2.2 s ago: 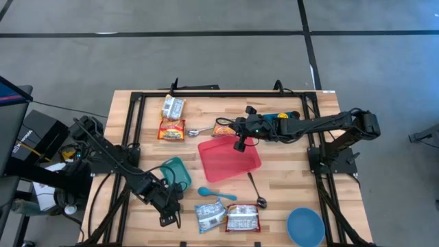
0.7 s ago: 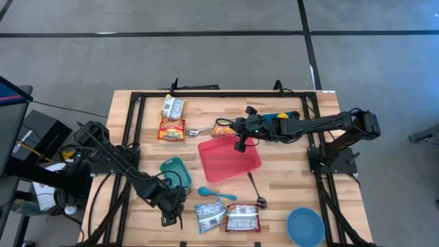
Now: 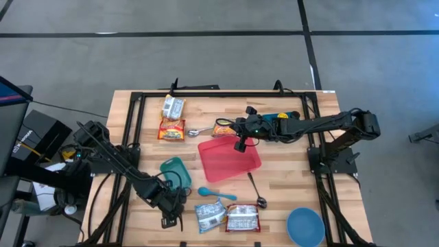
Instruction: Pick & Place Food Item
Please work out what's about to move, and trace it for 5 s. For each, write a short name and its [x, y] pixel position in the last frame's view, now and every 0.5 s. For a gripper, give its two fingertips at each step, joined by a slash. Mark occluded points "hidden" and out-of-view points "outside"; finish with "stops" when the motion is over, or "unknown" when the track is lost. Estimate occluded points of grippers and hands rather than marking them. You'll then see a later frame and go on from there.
dark green bottle: hidden [179, 208] [187, 188] [197, 162] [204, 137] [207, 138] [214, 141] [218, 142] [221, 142] stops
robot's left gripper: [174, 207]/[174, 213] [174, 209]/[175, 215] [183, 191]/[183, 197] [196, 158]/[196, 164] [202, 134]/[203, 139] [205, 137]/[205, 143] [212, 141]/[212, 146] [217, 142]/[217, 147] stops
robot's right gripper: [230, 127]/[230, 127] [230, 127]/[230, 127] [230, 127]/[230, 127] [230, 125]/[230, 125] [229, 126]/[230, 124] [226, 135]/[226, 128] [224, 147]/[223, 136] [223, 147]/[223, 136] [223, 149]/[223, 138] [221, 151]/[221, 141] [221, 148]/[221, 141]

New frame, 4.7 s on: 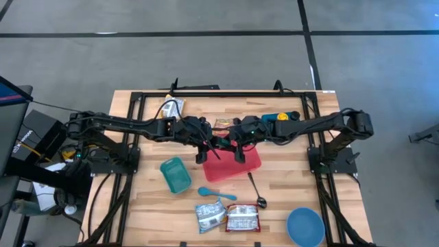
robot's left gripper: [219, 141]/[219, 147] [218, 141]/[219, 147] [218, 142]/[218, 147] [218, 142]/[218, 148] [217, 138]/[217, 149] [213, 135]/[214, 144] [208, 131]/[210, 139] [208, 132]/[209, 139] [209, 132]/[209, 142] [210, 131]/[210, 142] [214, 132]/[215, 143]
robot's right gripper: [221, 149]/[221, 141] [220, 148]/[220, 141] [220, 147]/[220, 141] [220, 147]/[220, 142] [223, 146]/[223, 142] [227, 147]/[227, 142] [228, 148]/[229, 144] [224, 143]/[224, 139] [221, 137]/[221, 133] [219, 140]/[220, 135] [219, 141]/[219, 136]

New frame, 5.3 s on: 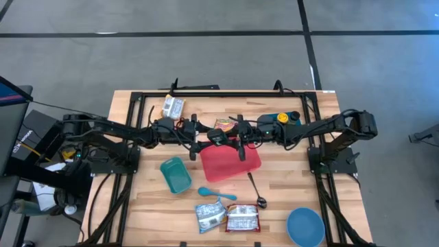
dark green bottle: [218, 137] [218, 137] [218, 137] [218, 137] [218, 136] [218, 137] [218, 139] [220, 141] [222, 143] [224, 144] [226, 146]
robot's left gripper: [216, 132]/[216, 143] [216, 133]/[216, 141] [216, 134]/[216, 140] [216, 134]/[216, 139] [216, 134]/[216, 139] [215, 134]/[216, 139] [216, 138]/[217, 143] [217, 139]/[218, 144] [220, 142]/[220, 147] [224, 144]/[224, 148] [225, 145]/[225, 150]
robot's right gripper: [219, 141]/[219, 136] [219, 141]/[219, 136] [219, 141]/[219, 136] [219, 141]/[219, 136] [219, 142]/[219, 135] [222, 143]/[223, 131] [228, 142]/[228, 130] [227, 143]/[226, 132] [226, 146]/[225, 135] [228, 149]/[228, 137] [228, 148]/[228, 138]

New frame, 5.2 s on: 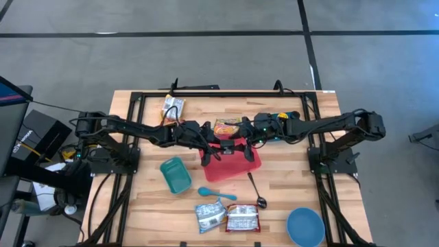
dark green bottle: [227, 146] [227, 146] [227, 146] [229, 145] [233, 143] [243, 138] [263, 130] [272, 128] stops
robot's left gripper: [225, 145]/[225, 150] [225, 144]/[225, 149] [225, 144]/[225, 149] [225, 144]/[225, 150] [223, 141]/[223, 154] [218, 137]/[218, 150] stops
robot's right gripper: [228, 148]/[228, 139] [229, 147]/[228, 141] [229, 146]/[228, 141] [229, 146]/[228, 141] [230, 146]/[230, 141] [243, 135]/[244, 130] [260, 123]/[263, 119] [270, 117]/[275, 115] [271, 122]/[276, 120] [271, 124]/[276, 123] [270, 125]/[275, 124]

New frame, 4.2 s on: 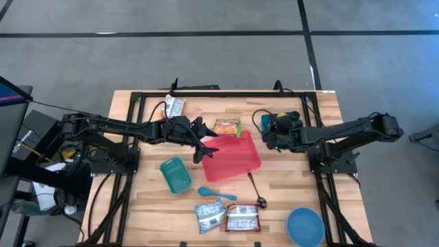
robot's left gripper: [218, 137]/[219, 150] [218, 137]/[219, 150] [218, 137]/[219, 150] [218, 137]/[219, 150] [218, 137]/[219, 150] [218, 137]/[219, 150] [218, 137]/[219, 150] [218, 137]/[218, 150] [204, 137]/[206, 149] [181, 117]/[188, 128] [166, 108]/[176, 117]
robot's right gripper: [271, 123]/[276, 121] [270, 125]/[275, 124] [268, 126]/[273, 125] [268, 126]/[274, 126] [267, 127]/[275, 126] [266, 126]/[276, 125] [267, 123]/[276, 121] [265, 126]/[272, 123] [264, 127]/[267, 125] stops

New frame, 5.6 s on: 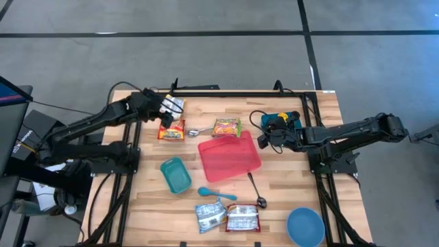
robot's left gripper: [161, 106]/[172, 113] [158, 108]/[168, 112] [156, 114]/[166, 117] [156, 117]/[165, 120] [156, 118]/[166, 121] [158, 120]/[167, 122] [159, 124]/[168, 126] [161, 125]/[169, 127] [165, 127]/[170, 129] stops

